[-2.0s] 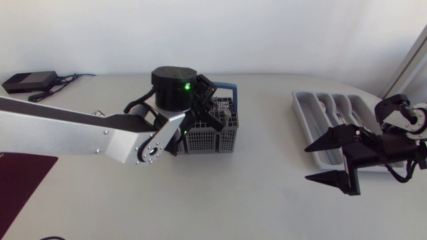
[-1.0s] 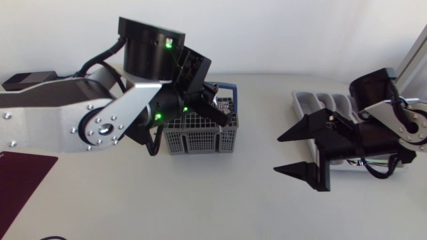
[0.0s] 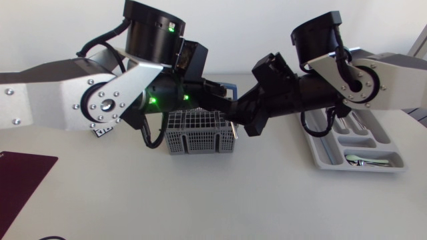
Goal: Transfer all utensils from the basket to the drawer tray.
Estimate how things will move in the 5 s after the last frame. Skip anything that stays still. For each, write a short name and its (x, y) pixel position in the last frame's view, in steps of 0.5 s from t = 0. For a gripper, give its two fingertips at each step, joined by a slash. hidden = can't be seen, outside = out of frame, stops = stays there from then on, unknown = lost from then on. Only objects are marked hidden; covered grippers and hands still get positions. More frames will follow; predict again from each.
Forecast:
metal spoon: (228, 114) (230, 117) (231, 121) (277, 135) (322, 149) (368, 163) stops
robot's left gripper: (224, 90)/(225, 91) (225, 93)/(226, 93) (221, 78)/(234, 82) (211, 65)/(227, 71) (219, 79)/(234, 89) (224, 87)/(236, 103) (228, 95)/(236, 116) (227, 96)/(230, 118) (233, 94)/(230, 115) (233, 97)/(228, 117) (231, 100)/(227, 117)
robot's right gripper: (222, 119)/(229, 110) (224, 119)/(224, 118) (224, 125)/(224, 125) (276, 147)/(276, 147) (348, 153)/(348, 153) (371, 164)/(371, 163) (373, 172)/(370, 157) (358, 164)/(356, 140) (333, 161)/(332, 136) (314, 150)/(316, 128) (303, 144)/(307, 123)

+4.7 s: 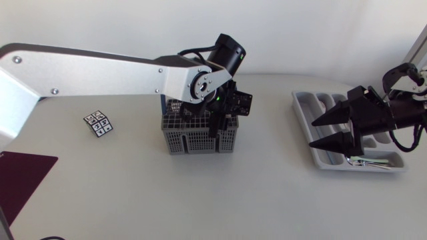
white plastic spoon: hidden hidden hidden hidden (228, 118) (227, 108) (230, 94) (248, 115) (261, 136) stops
robot's left gripper: (231, 99)/(227, 118) (229, 102)/(225, 116) (227, 108)/(227, 111) (226, 110)/(226, 110) (227, 105)/(227, 105) (226, 89)/(226, 89) (225, 70)/(225, 70) (240, 101)/(240, 101) (242, 125)/(242, 125) stops
robot's right gripper: (308, 147)/(311, 126) (302, 145)/(306, 126) (300, 149)/(304, 131) (299, 153)/(304, 134) (299, 154)/(304, 135) (299, 155)/(304, 134) (295, 150)/(300, 129) (269, 153)/(277, 131) (260, 138)/(273, 120) (251, 140)/(265, 121) (250, 135)/(256, 127)

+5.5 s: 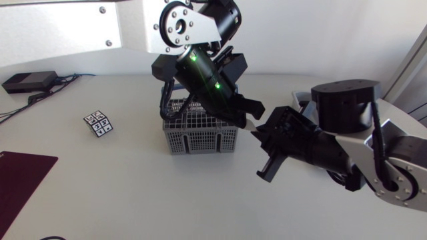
white plastic spoon: (261, 134) (260, 147) (306, 157) (346, 155) (367, 158) (372, 160) stops
robot's left gripper: (243, 126)/(243, 126) (225, 96)/(248, 101) (191, 62)/(222, 68) (159, 66)/(190, 79) (141, 80)/(172, 93) (137, 78)/(168, 91) (137, 79)/(168, 93) (136, 82)/(167, 96) (138, 82)/(169, 97) (134, 79)/(167, 94) (118, 86)/(151, 101)
robot's right gripper: (252, 134)/(253, 132) (257, 150)/(257, 150) (297, 161)/(297, 160) (347, 158)/(347, 158) (369, 162)/(369, 162) (367, 166)/(368, 159) (373, 163)/(375, 152) (374, 170)/(374, 165) (377, 167)/(378, 163) (383, 164)/(385, 154) (358, 173)/(364, 148)

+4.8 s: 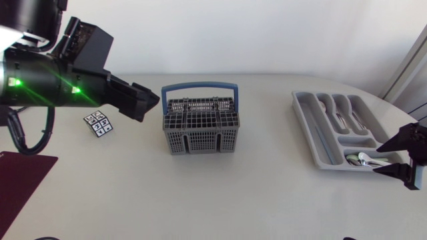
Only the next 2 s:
robot's left gripper: (127, 85)/(160, 100) (101, 93)/(134, 108) (87, 109)/(121, 120) (66, 121)/(103, 128) (57, 136)/(95, 140)
robot's right gripper: (372, 173)/(376, 153) (340, 167)/(351, 141) (326, 147)/(354, 127) (335, 146)/(373, 134) (336, 146)/(377, 141)

